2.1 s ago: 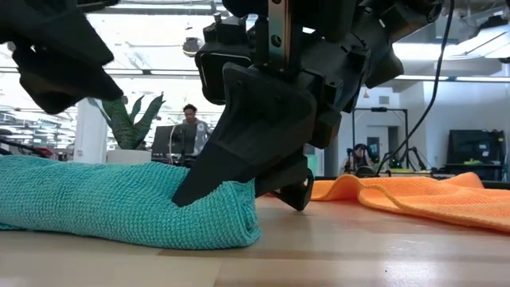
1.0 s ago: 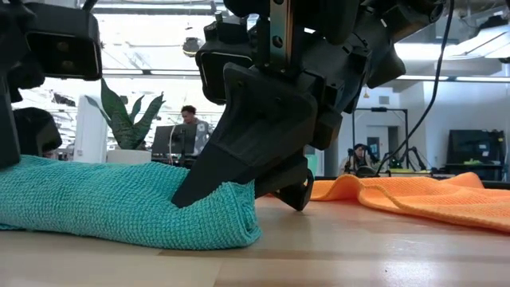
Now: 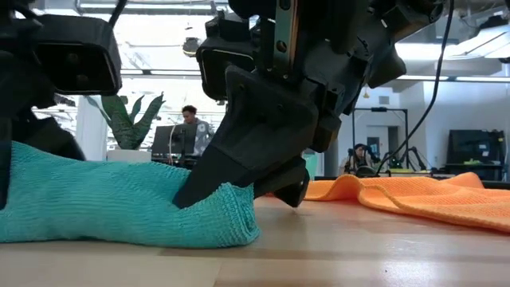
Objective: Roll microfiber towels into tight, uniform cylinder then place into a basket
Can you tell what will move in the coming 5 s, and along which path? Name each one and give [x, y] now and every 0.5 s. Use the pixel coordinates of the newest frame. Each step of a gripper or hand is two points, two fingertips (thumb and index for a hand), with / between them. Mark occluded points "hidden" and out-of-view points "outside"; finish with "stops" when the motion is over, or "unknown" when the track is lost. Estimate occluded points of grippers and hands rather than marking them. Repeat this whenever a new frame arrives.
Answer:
rolled teal towel: [120, 201] [164, 173] [209, 145] [229, 134] [234, 118] [248, 136] [253, 156] hidden hidden hidden hidden
robot's left gripper: [6, 228]/outside [125, 148]/[123, 145] [193, 137]/[193, 137] [210, 130]/[210, 129] [218, 108]/[218, 108] [232, 138]/[233, 138] [239, 164]/[240, 164] [235, 170]/[236, 170] [233, 171]/[234, 171] [231, 161]/[233, 160] [231, 153]/[233, 152]
robot's right gripper: [190, 228]/[191, 231] [212, 182]/[213, 184] [238, 142]/[239, 143] [252, 140]/[253, 140] [248, 113]/[248, 113] [269, 132]/[270, 132] [281, 154]/[281, 154] [281, 169]/[281, 169] [283, 171]/[284, 171] [285, 171]/[287, 171] [282, 164]/[287, 164]

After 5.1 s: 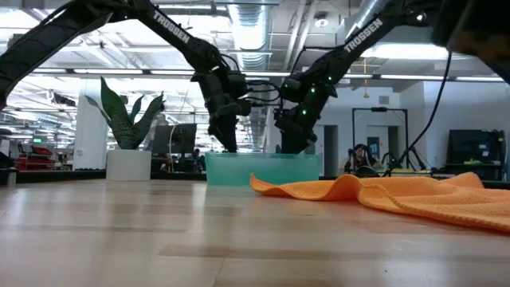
orange towel with tag: [406, 197] [406, 197] [406, 197] [406, 197] [406, 197] [406, 197] [406, 197] [406, 197] [401, 199] [377, 203] [353, 206]
hand on the left: outside outside [90, 162]/[87, 166] [93, 161]/[91, 165] [96, 166]/[94, 170] [125, 167]/[123, 171] [155, 168]/[152, 173] [178, 168]/[175, 174] outside outside outside
robot's left gripper: [231, 151]/[233, 150] [227, 126]/[229, 123] [222, 115]/[223, 111] [220, 118]/[217, 113] [227, 98]/[219, 93] [257, 137]/[251, 138] [299, 159]/[295, 163] [288, 206]/[285, 210] [271, 216]/[271, 218] [217, 211]/[213, 214] [219, 176]/[213, 181]
robot's right gripper: [281, 159]/[287, 160] [303, 141]/[309, 144] [314, 95]/[318, 99] [347, 111]/[352, 112] [360, 148]/[369, 149] [386, 112]/[397, 121] [454, 153]/[468, 157] [491, 213]/[508, 209] [473, 210]/[491, 206] stops

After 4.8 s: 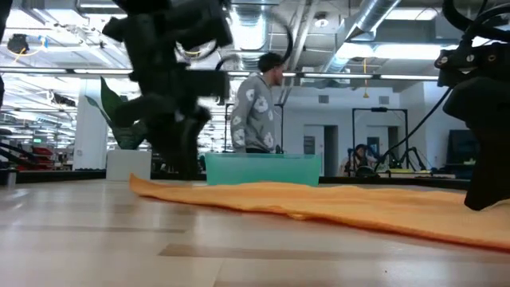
orange towel with tag: [352, 206] [355, 206] [353, 206] [327, 207] [304, 210] [304, 210] [304, 211] [288, 206] [280, 200] [276, 201] [276, 202]
hand on the left: outside outside outside outside [320, 125]/[326, 129] [313, 112]/[320, 115] [318, 113]/[324, 118] [319, 118]/[324, 121] [319, 121]/[324, 124] [317, 142]/[319, 147] outside
hand on the right: outside outside outside outside [335, 137]/[341, 140] [324, 116]/[326, 119] [321, 117]/[319, 121] [322, 120]/[319, 125] [323, 122]/[321, 127] outside outside
robot's left gripper: [195, 179]/[189, 183] [258, 189]/[254, 195] [247, 210]/[247, 211] [212, 215]/[210, 215] [201, 195]/[194, 199] [199, 199]/[192, 204] [200, 199]/[194, 203] [185, 194]/[175, 198] [172, 193]/[163, 198] [184, 138]/[175, 141] [168, 115]/[159, 117]
robot's right gripper: [473, 210]/[491, 205] [470, 210]/[488, 205] [467, 209]/[484, 204] [472, 213]/[488, 207] [457, 202]/[473, 200] [443, 196]/[448, 194] [439, 208]/[439, 208] [413, 203]/[414, 203] [393, 195]/[393, 194] [380, 172]/[381, 172] [389, 140]/[389, 140]

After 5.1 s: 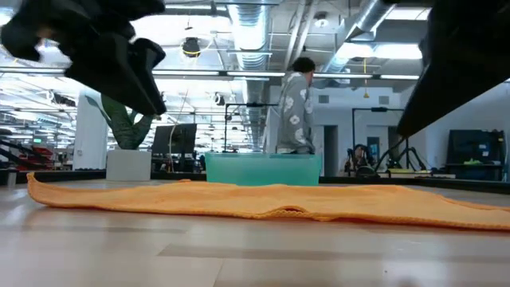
orange towel with tag: [276, 202] [276, 202] [276, 202] [276, 202] [276, 202] [276, 202] [277, 202] [281, 202] [285, 203] [295, 198] [283, 139]
plain orange towel: hidden hidden hidden hidden hidden [289, 136] [292, 126] [303, 115] [314, 105] [309, 103] hidden
hand on the left: outside outside outside [283, 149]/[283, 154] [282, 139]/[284, 144] [285, 116]/[287, 121] [289, 111]/[292, 115] [292, 99]/[295, 98] [295, 86]/[298, 82] [292, 82]/[296, 79] outside
hand on the right: outside outside outside outside outside [288, 113]/[290, 115] [303, 103]/[305, 100] [317, 95]/[318, 92] [331, 88]/[331, 84] [329, 84]/[328, 80] outside
robot's left gripper: [164, 114]/[154, 115] [173, 64]/[157, 61] [182, 67]/[157, 57] [154, 88]/[117, 80] [105, 128]/[55, 126] [86, 155]/[32, 157] [79, 196]/[17, 218] [77, 209]/[44, 225] [78, 213]/[78, 213] [48, 165]/[48, 165] [34, 77]/[34, 77]
robot's right gripper: [397, 135]/[397, 135] [442, 65]/[441, 66] [470, 58]/[468, 60] [419, 83]/[407, 98] [468, 111]/[423, 118] outside/[491, 177] outside/[495, 222] outside/[502, 239] [507, 246]/[504, 244] outside/[508, 167] outside

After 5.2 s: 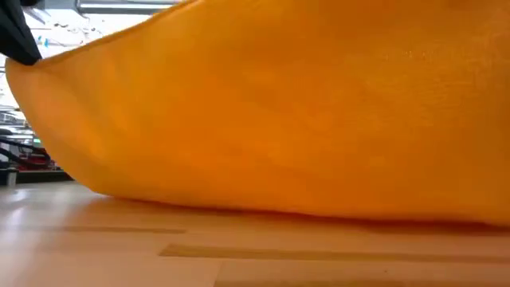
orange towel with tag: [279, 116] [294, 144] [306, 174] [304, 181] [303, 184] [305, 192] [306, 199] [307, 204] [307, 204] [331, 204] [286, 196]
plain orange towel: hidden hidden hidden [303, 127] [303, 100] [304, 101] [304, 102] [305, 108] [307, 124] [307, 131] [308, 128]
hand on the left: outside outside outside [289, 119]/[294, 122] [284, 96]/[288, 92] [283, 96]/[288, 92] [283, 96]/[288, 92] [285, 104]/[290, 103] [289, 125]/[295, 129] [290, 126]/[296, 131] [289, 122]/[293, 126]
hand on the right: outside outside outside [320, 125]/[315, 128] [323, 95]/[320, 93] [323, 96]/[320, 93] [324, 96]/[321, 94] [324, 103]/[320, 103] [322, 120]/[317, 126] [321, 126]/[318, 131] [320, 120]/[317, 122]
robot's left gripper: [36, 64]/[36, 64] [109, 66]/[109, 66] [159, 108]/[159, 108] [168, 117]/[168, 117] [168, 116]/[168, 118] [161, 122]/[160, 129] [161, 129]/[160, 135] [164, 133]/[162, 138] [183, 173]/[179, 179] [209, 205]/[202, 214] [220, 174]/[215, 183]
robot's right gripper: outside [507, 84]/[507, 84] [484, 163]/[483, 163] [471, 183]/[471, 182] [458, 182]/[458, 182] [440, 182]/[441, 182] [436, 183]/[443, 180] [452, 157]/[462, 156] [382, 98]/[394, 102] stops

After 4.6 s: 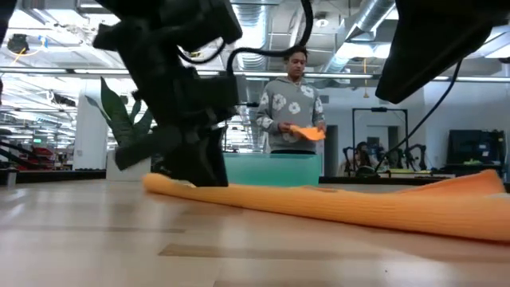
orange towel with tag: [335, 204] [279, 194] [275, 194] [246, 208] [201, 214] [154, 215] [151, 215] [150, 214] [148, 213] [160, 184] [173, 136]
plain orange towel: [308, 132] [308, 128] [303, 117] [297, 130] [297, 133] [299, 130] hidden hidden hidden hidden hidden
hand on the left: [290, 126]/[296, 132] [289, 121]/[293, 126] [288, 121]/[293, 125] [286, 126]/[292, 132] [290, 123]/[296, 128] [295, 117]/[302, 120] outside outside outside outside outside
hand on the right: [320, 127]/[318, 132] [320, 119]/[316, 121] [314, 120]/[310, 123] [304, 125]/[299, 128] [303, 119]/[297, 122] [304, 111]/[298, 113] outside outside outside outside outside
robot's left gripper: [213, 203]/[206, 211] [220, 175]/[216, 183] [274, 178]/[274, 183] [186, 235]/[160, 245] [61, 148]/[12, 151] [7, 156]/outside outside [14, 248]/outside [13, 255]/outside outside outside
robot's right gripper: [379, 99]/[391, 102] [378, 98]/[392, 103] [382, 111]/[395, 113] [348, 111]/[365, 114] [268, 50]/[282, 67] [196, 49]/[204, 70] [176, 204]/[183, 175] [216, 266]/[217, 226] [220, 245]/[223, 238] [209, 209]/[209, 208] outside

